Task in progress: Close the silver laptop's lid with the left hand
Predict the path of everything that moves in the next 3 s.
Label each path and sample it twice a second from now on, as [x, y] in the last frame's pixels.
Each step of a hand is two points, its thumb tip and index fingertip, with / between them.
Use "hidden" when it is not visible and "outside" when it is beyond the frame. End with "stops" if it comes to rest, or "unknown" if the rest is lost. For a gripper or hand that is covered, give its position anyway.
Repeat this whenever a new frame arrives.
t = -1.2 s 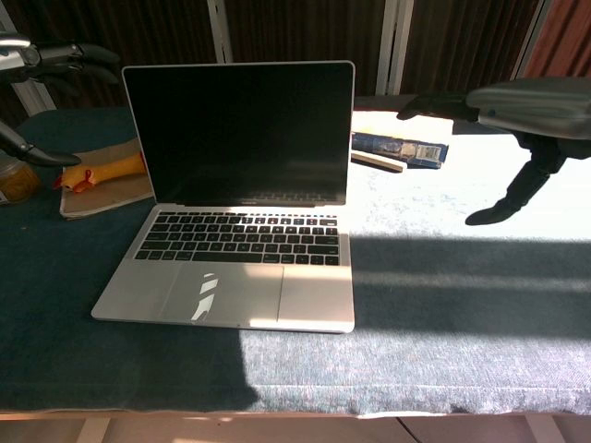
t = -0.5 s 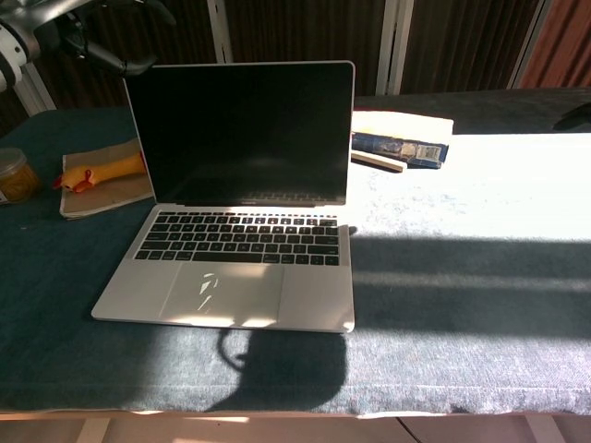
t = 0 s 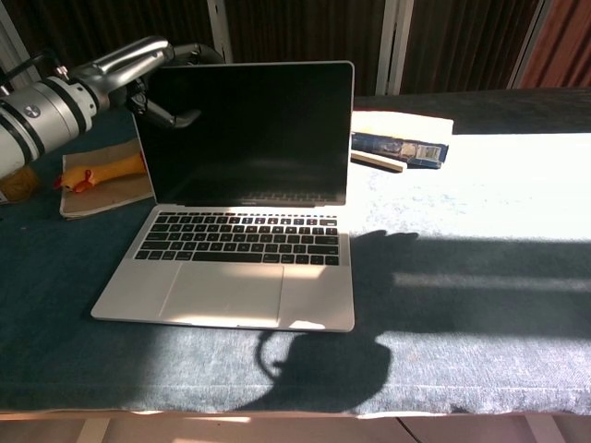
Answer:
silver laptop: [233, 197] [240, 204] [199, 236] [192, 274] [198, 294] [205, 295] [203, 293]
left robot hand: [199, 113]/[223, 64] [196, 131]/[230, 79] [125, 183]/[182, 133] [84, 288]/[161, 226] [66, 381]/[159, 306] [65, 403]/[157, 320] [47, 329]/[132, 234]

